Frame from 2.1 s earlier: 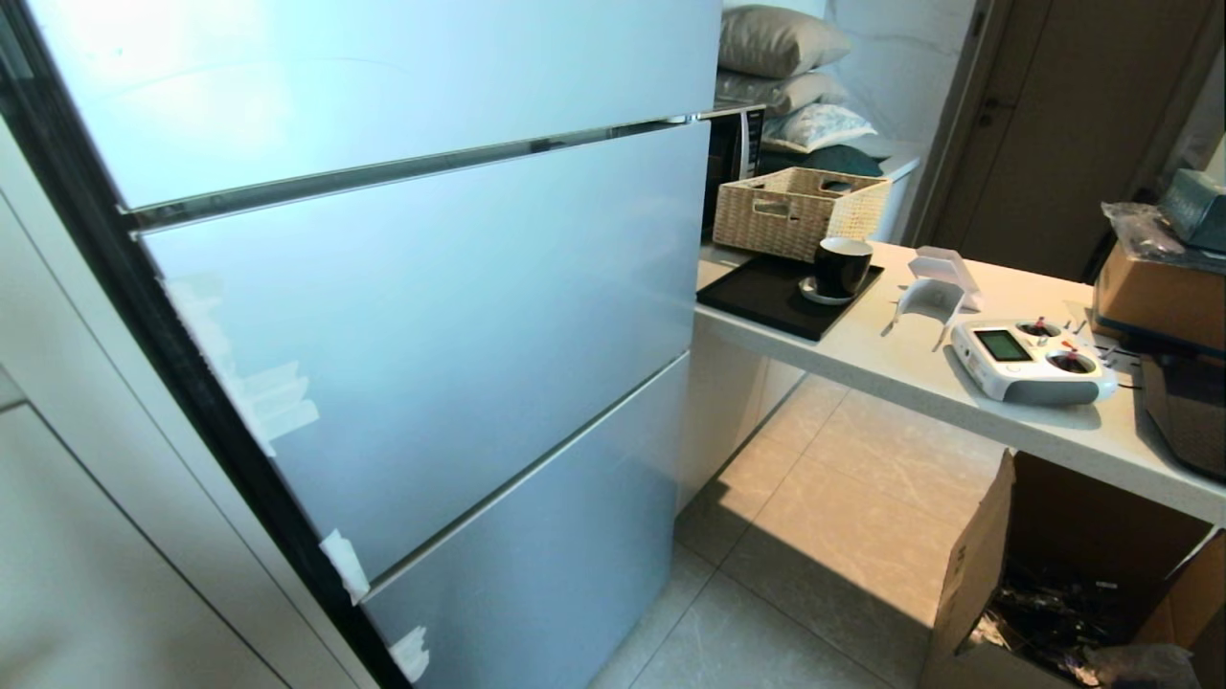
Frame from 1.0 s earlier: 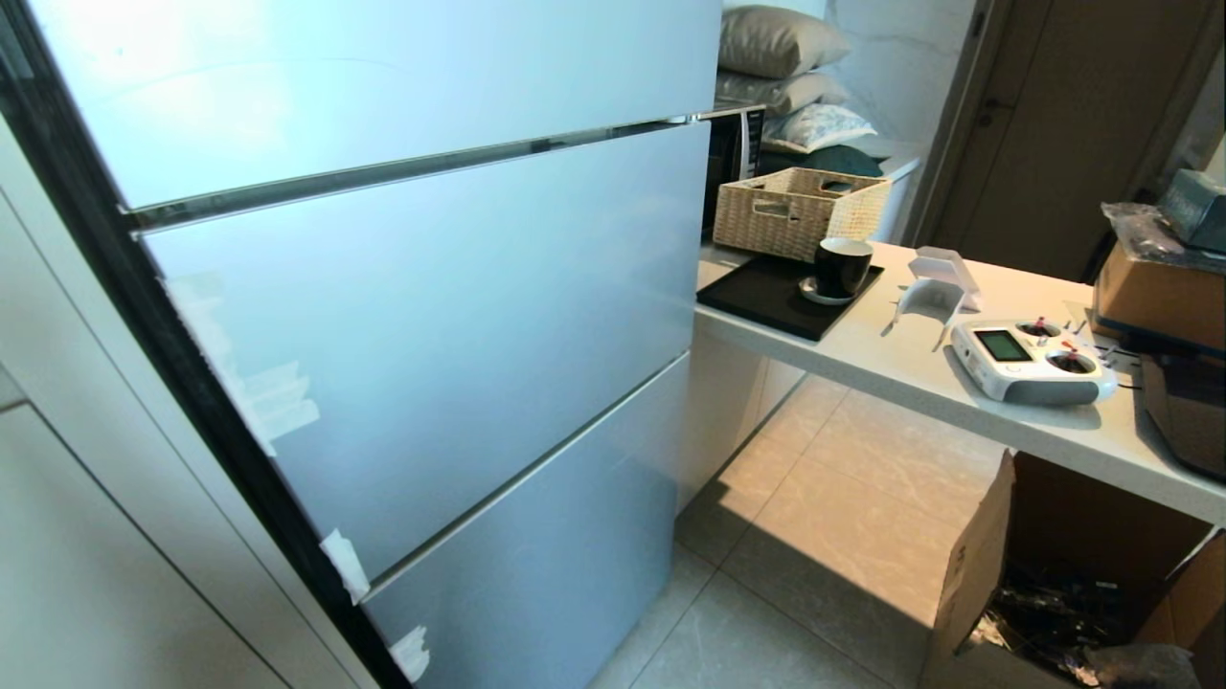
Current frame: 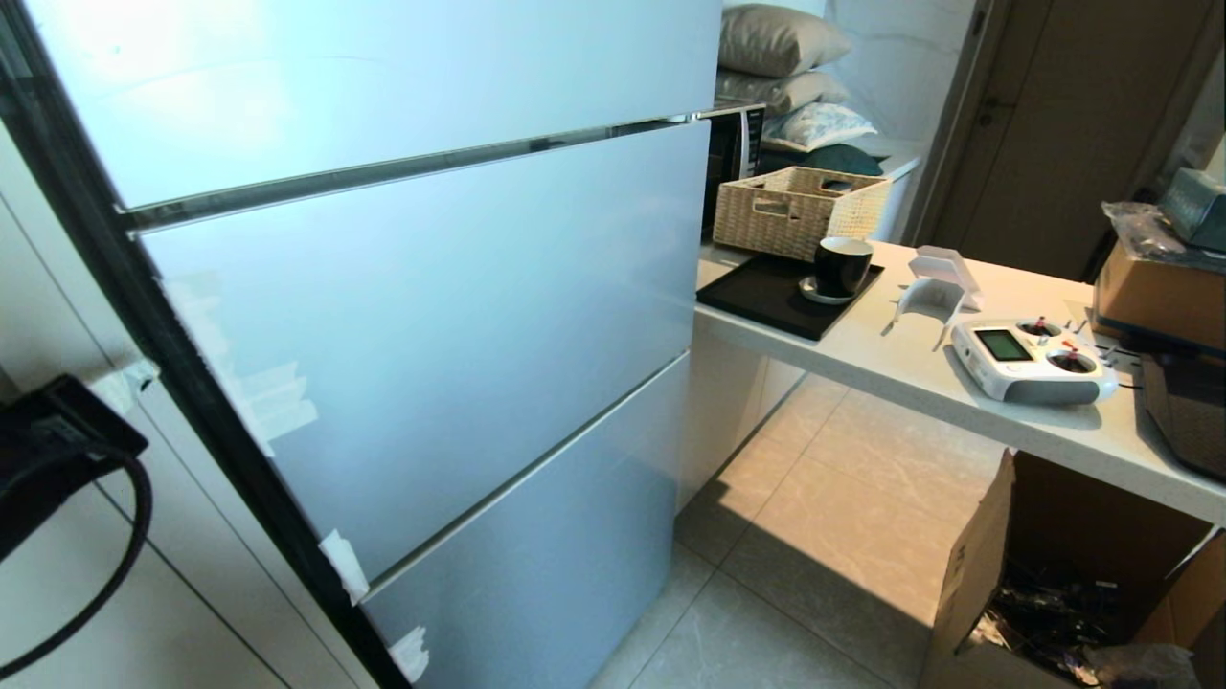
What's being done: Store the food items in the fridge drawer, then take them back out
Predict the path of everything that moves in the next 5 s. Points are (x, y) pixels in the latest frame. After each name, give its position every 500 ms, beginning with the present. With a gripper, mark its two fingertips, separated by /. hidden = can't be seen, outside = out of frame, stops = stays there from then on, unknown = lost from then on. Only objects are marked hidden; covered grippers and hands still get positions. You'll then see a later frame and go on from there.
silver middle fridge door: (452, 316) (452, 316) (452, 316) (454, 318) (459, 323) (470, 333) (535, 352) (715, 357) (896, 363) (930, 330) (939, 303)
left gripper: (149, 362)/(157, 371) (178, 344)/(184, 354) (196, 347)/(201, 356) (215, 365)/(221, 374) (230, 375)/(236, 384) (254, 387)/(262, 398) (284, 420)/(293, 434) (230, 431)/(242, 447) (176, 443)/(191, 460) outside outside

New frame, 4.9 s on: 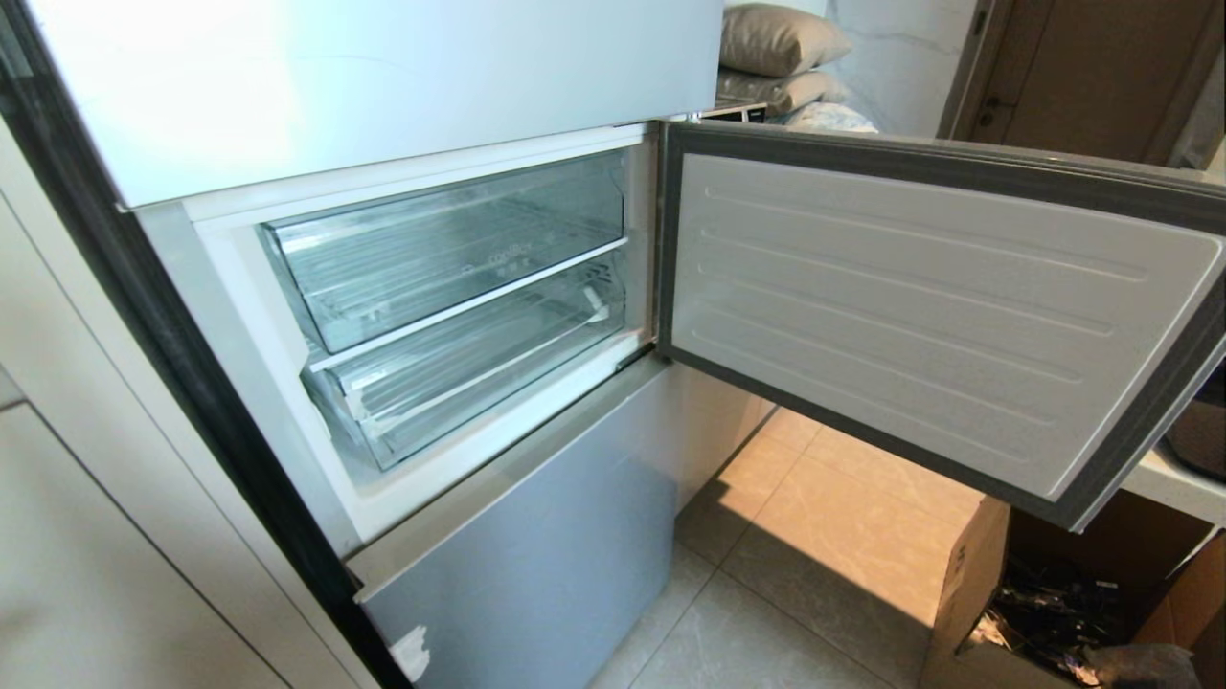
silver middle fridge door: (939, 302) (939, 304) (939, 306) (939, 306) (939, 306) (951, 308) (1018, 319) (1122, 338) (1191, 403) (1209, 459) (1209, 459)
clear plastic fridge drawer: (469, 356) (469, 356) (469, 356) (469, 356) (469, 356) (483, 353) (564, 342) (748, 343) (929, 366) (996, 379) (996, 379)

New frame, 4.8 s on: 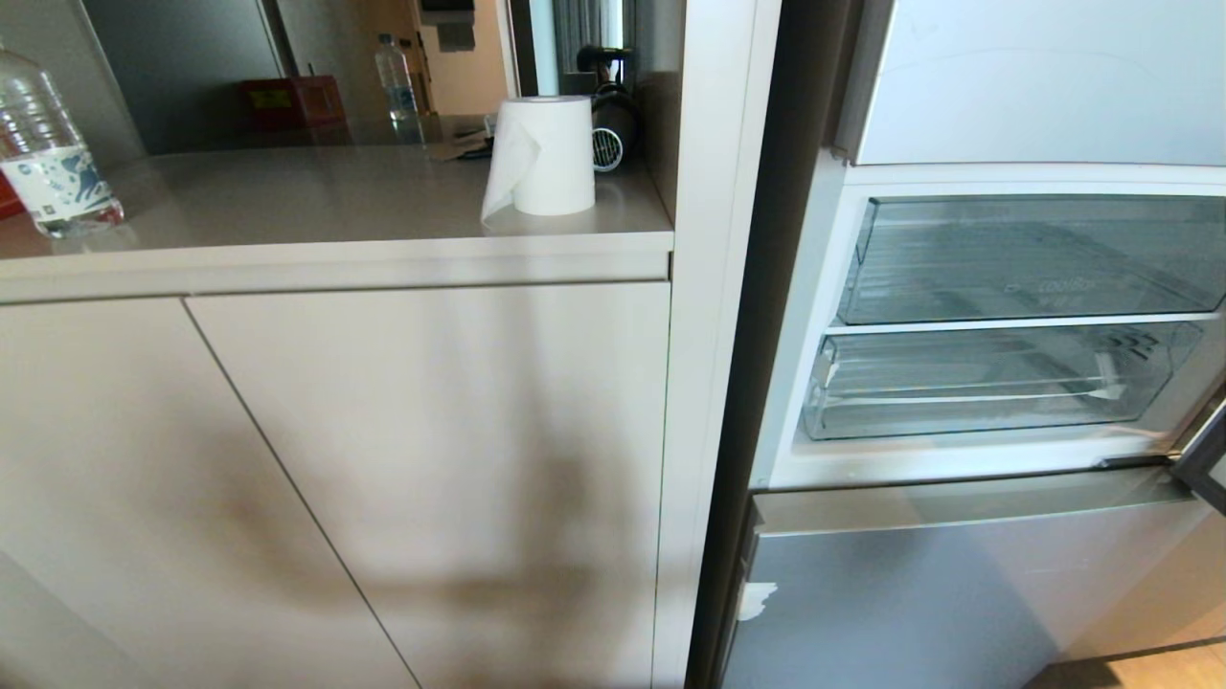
clear plastic fridge drawer: (996, 379) (996, 379) (996, 379) (996, 379) (996, 379) (996, 379) (996, 379) (996, 379) (996, 379) (1004, 385) (1021, 405)
right gripper: outside (1144, 526)/(1224, 509) (1018, 491)/(1094, 476) (842, 440)/(912, 429) (830, 414)/(910, 407) (823, 394)/(905, 390) (816, 385)/(899, 381) (816, 382)/(889, 379) (821, 379)/(852, 378) (827, 386)/(836, 386) (858, 424)/(867, 423)

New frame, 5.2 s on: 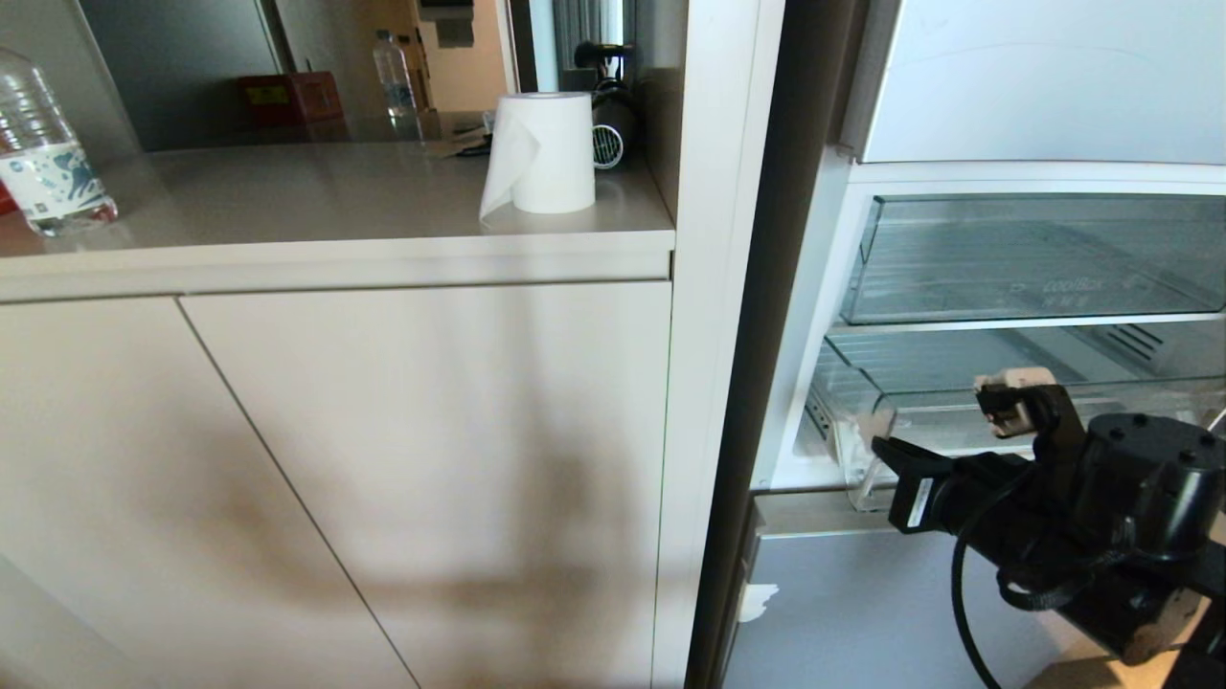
clear plastic fridge drawer: (1029, 415) (1038, 435) (1040, 436) (1040, 436) (1040, 436) (1045, 451) (1053, 475) (1055, 482) stops
right gripper: (874, 444)/(883, 442) (910, 486)/(960, 476) (993, 476)/(1067, 463) (1020, 432)/(1037, 430) (951, 399)/(964, 399) (941, 430)/(951, 429) (970, 448)/(980, 446) (1012, 478)/(1022, 476) (1058, 506)/(1068, 506) outside outside

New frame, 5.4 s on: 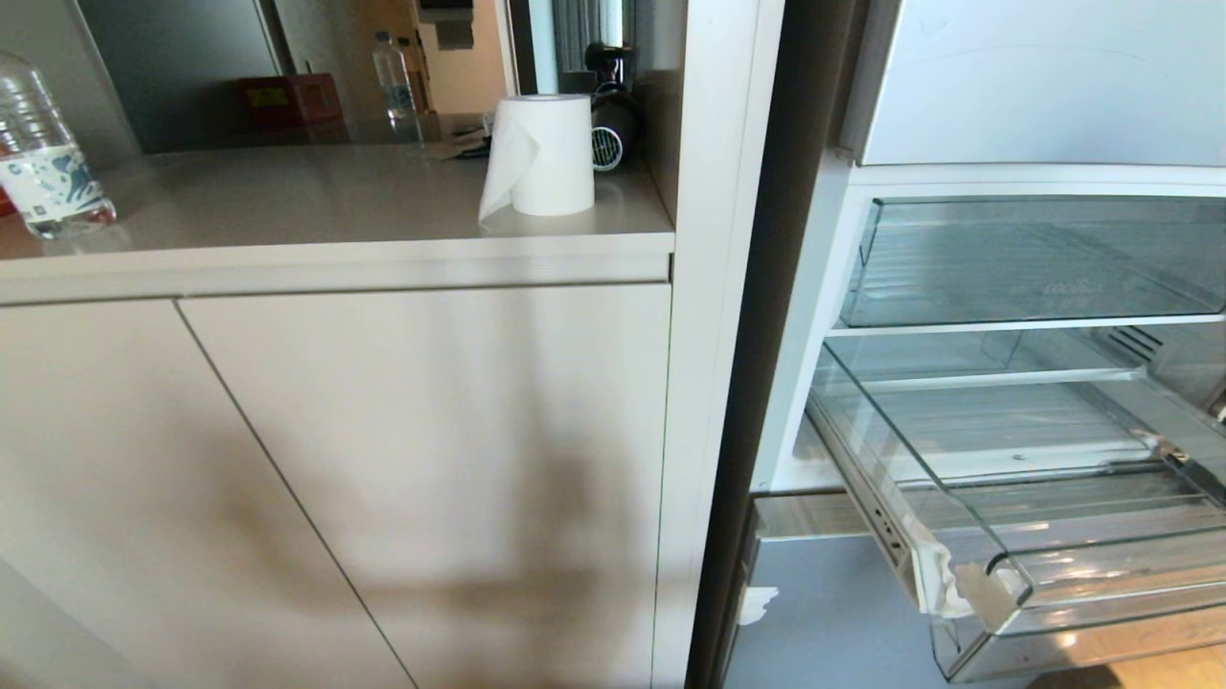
silver middle fridge door: (1211, 459) (1211, 459) (1211, 459) (1211, 459) (1211, 459) (1211, 459) (1162, 372) (1076, 329) (965, 305) (919, 294) (908, 291)
clear plastic fridge drawer: (1057, 486) (1057, 486) (1057, 486) (1057, 486) (1057, 486) (1057, 486) (956, 453) (768, 424) (580, 419) (525, 422) (513, 423)

